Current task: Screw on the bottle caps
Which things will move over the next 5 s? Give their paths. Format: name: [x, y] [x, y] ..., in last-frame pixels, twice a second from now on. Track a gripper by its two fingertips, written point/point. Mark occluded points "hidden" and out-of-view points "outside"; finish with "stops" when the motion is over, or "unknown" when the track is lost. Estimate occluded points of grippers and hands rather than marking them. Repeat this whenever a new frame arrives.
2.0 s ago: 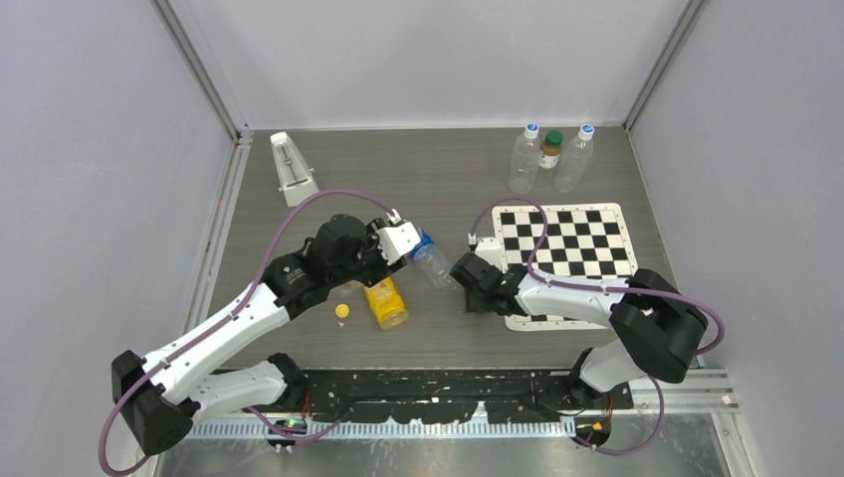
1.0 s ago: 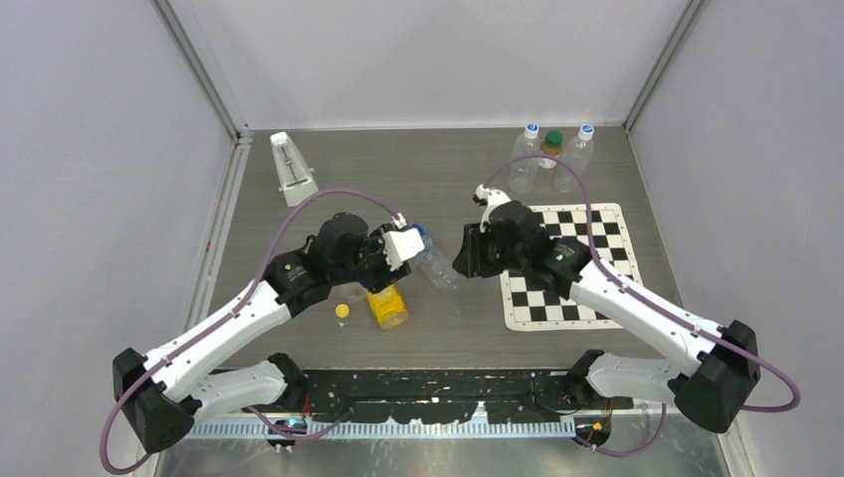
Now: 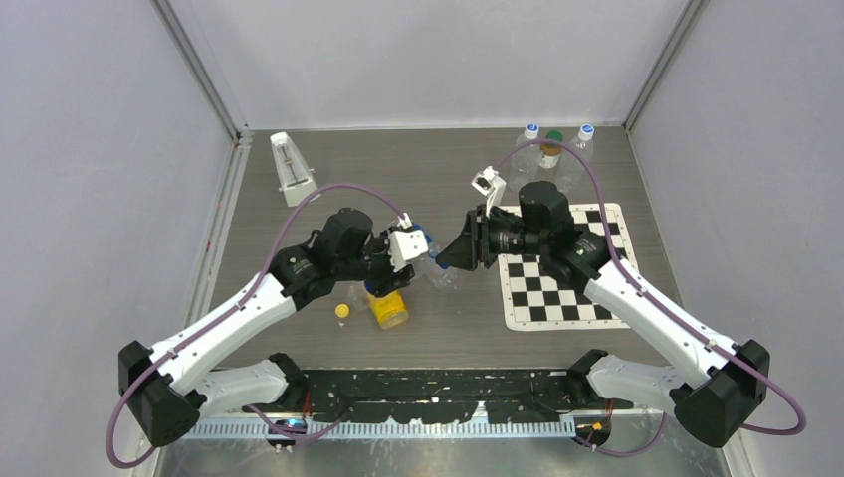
clear Pepsi bottle: [394, 277] [393, 280] [392, 282] [393, 286] [401, 292] [407, 296] [411, 294] [411, 279] [413, 261] [414, 256] [414, 251]
blue bottle cap: [442, 264] [440, 264] [438, 264] [437, 264] [440, 264] [442, 264] [444, 259] [443, 243] [448, 230] [453, 225] [455, 224]
robot's left gripper: [403, 262]/[410, 282] [405, 264]/[411, 285] [406, 266]/[412, 287] [404, 274]/[410, 295] [412, 279]/[418, 298] [420, 286]/[425, 304] [420, 275]/[427, 293] [420, 259]/[429, 277] [421, 244]/[433, 262] [421, 239]/[433, 257] [420, 235]/[432, 253]
robot's right gripper: [439, 257]/[445, 252] [444, 241]/[452, 237] [436, 251]/[442, 247] [434, 260]/[439, 255] [439, 261]/[443, 254] [442, 264]/[445, 257] [442, 254]/[446, 248] [439, 238]/[446, 235] [441, 225]/[451, 224] [446, 223]/[456, 221] [446, 220]/[456, 220]

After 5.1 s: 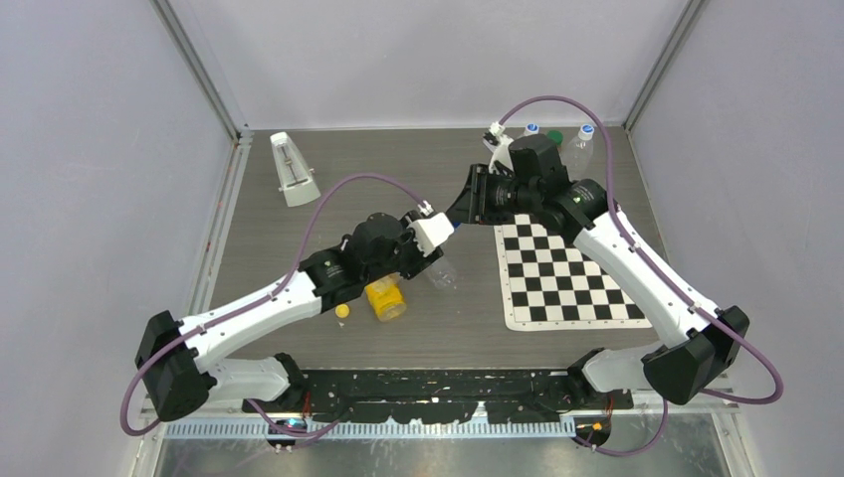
clear Pepsi bottle: [414, 250] [410, 245] [417, 241] [412, 236] [407, 240] [408, 253] [410, 265] [410, 268] [408, 271] [407, 272] [402, 257]
blue bottle cap: [455, 224] [454, 220] [462, 218] [444, 205] [436, 200] [442, 214] [448, 228] [448, 234] [448, 235] [447, 238] [441, 231]
robot's left gripper: [421, 234]/[433, 252] [417, 226]/[429, 244] [424, 217]/[437, 234] [409, 227]/[423, 243] [410, 225]/[422, 242] [420, 240]/[427, 259] [421, 252]/[425, 270] [421, 256]/[423, 275] [421, 258]/[423, 277] [421, 260]/[423, 278] [414, 247]/[420, 267]
robot's right gripper: [446, 219]/[457, 219] [446, 217]/[457, 221] [436, 213]/[459, 228] [457, 188]/[488, 200] [466, 196]/[486, 184] [461, 218]/[464, 193] [457, 238]/[454, 212] [455, 244]/[452, 222] [453, 246]/[449, 226] [451, 243]/[448, 231] [443, 235]/[445, 225]

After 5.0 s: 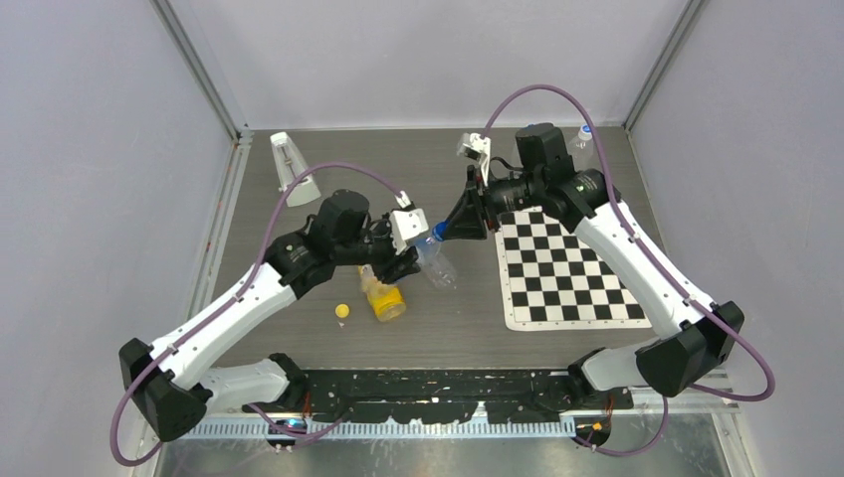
clear Pepsi bottle: [402, 257] [402, 245] [402, 245] [403, 251] [408, 275] [413, 291] [414, 291] [415, 289] [408, 273] [401, 249] [404, 246]
blue bottle cap: [440, 231] [443, 228] [445, 225] [446, 230] [455, 250] [462, 269] [464, 270] [465, 270] [461, 261] [457, 250] [459, 247]
robot's left gripper: [414, 247]/[420, 267] [408, 232]/[417, 252] [410, 223]/[419, 242] [403, 241]/[412, 261] [428, 272]/[429, 292] [429, 281]/[428, 301] [431, 281]/[430, 300] [432, 282]/[430, 302] [427, 267]/[429, 288] [416, 237]/[419, 257] [412, 238]/[416, 259]
robot's right gripper: [443, 234]/[445, 225] [441, 227]/[449, 228] [443, 216]/[457, 225] [468, 226]/[492, 212] [474, 281]/[479, 243] [472, 286]/[471, 256] [469, 279]/[467, 257] [467, 275]/[466, 261] [462, 262]/[466, 252] [457, 244]/[465, 250] [471, 229]/[495, 229]

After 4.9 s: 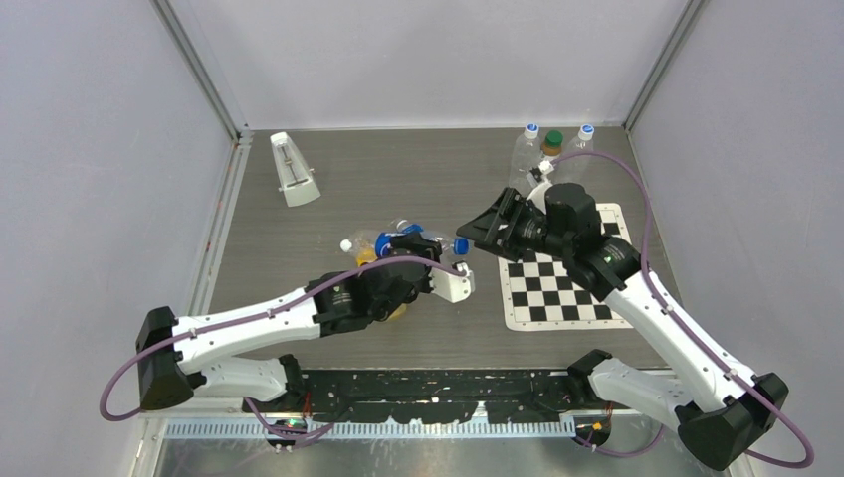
clear Pepsi bottle: [405, 244] [403, 261] [409, 293] [410, 294] [409, 294] [409, 277] [407, 280] [406, 283] [406, 285] stops
blue bottle cap: [460, 246] [455, 254] [464, 291] [465, 292] [464, 295] hidden hidden [462, 283] stops
robot's left gripper: [417, 233]/[421, 253] [413, 252]/[416, 273] [425, 287]/[421, 307] [426, 288]/[422, 308] [426, 290]/[422, 310] [414, 260]/[414, 282] [412, 247]/[414, 268] [421, 269]/[419, 290] [423, 280]/[420, 301] stops
robot's right gripper: [460, 230]/[476, 242] [480, 260]/[501, 231] [475, 296]/[479, 257] [468, 308]/[467, 278] [467, 300]/[466, 285] [452, 270]/[460, 265] [461, 248]/[479, 241] [475, 288]/[481, 252] [465, 303]/[462, 270] [464, 303]/[461, 277] [461, 304]/[459, 276]

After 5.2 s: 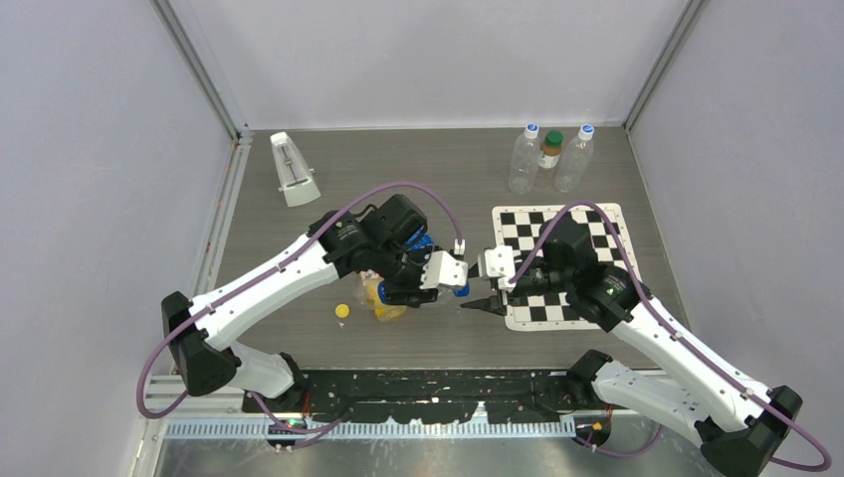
clear Pepsi bottle: [406, 291] [406, 291] [404, 287] [396, 257] [396, 246] [406, 243] [415, 241] [425, 237] [451, 210] [481, 184] [482, 175]
blue bottle cap: [462, 290] [461, 290] [458, 285] [453, 262] [454, 245] [457, 228] [459, 212] [464, 200] [475, 175] hidden hidden
robot's left gripper: [423, 285]/[420, 306] [423, 285]/[420, 306] [421, 281]/[418, 302] [413, 250]/[413, 270] [411, 242]/[412, 261] [414, 240]/[419, 260] [429, 228]/[439, 247] [434, 223]/[447, 243] [394, 194]/[424, 226] [329, 191]/[367, 214] [328, 192]/[365, 215]
robot's right gripper: [461, 303]/[459, 277] [462, 299]/[461, 277] [458, 290]/[459, 274] [453, 265]/[461, 264] [461, 245]/[472, 245] [472, 244]/[490, 233] [453, 213]/[469, 208] [455, 201]/[463, 198] [469, 169]/[481, 166] [479, 151]/[491, 148] [480, 142]/[492, 139]

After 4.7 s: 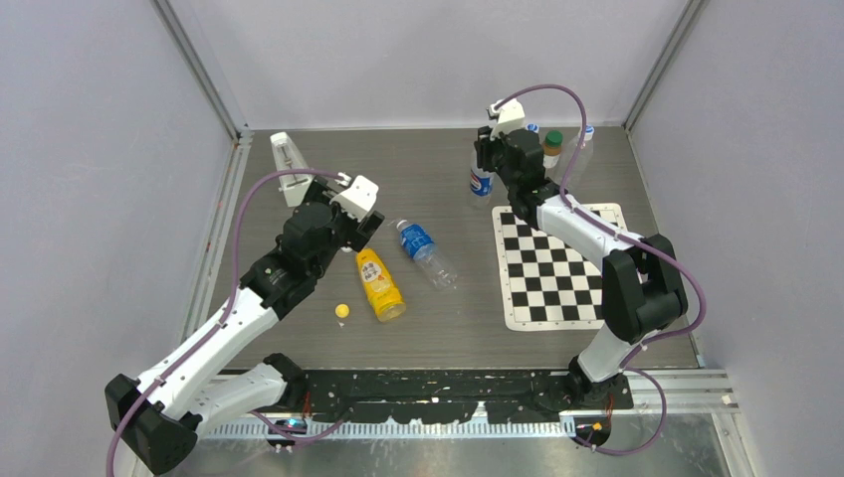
robot's left gripper: [328, 192]/[365, 215] [329, 193]/[366, 216] [331, 193]/[367, 216] [333, 193]/[369, 216] [341, 206]/[382, 222] [329, 268]/[369, 266] [320, 301]/[347, 295] [336, 311]/[346, 308] [341, 309]/[348, 307] [346, 308]/[347, 307] [361, 277]/[362, 276]
robot's right gripper: [479, 143]/[492, 140] [479, 142]/[493, 139] [475, 143]/[497, 138] [476, 140]/[510, 133] [503, 189]/[541, 183] [509, 274]/[541, 279] [511, 268]/[537, 276] [504, 258]/[532, 268] [499, 253]/[526, 261] [492, 256]/[519, 261] [466, 246]/[488, 242]

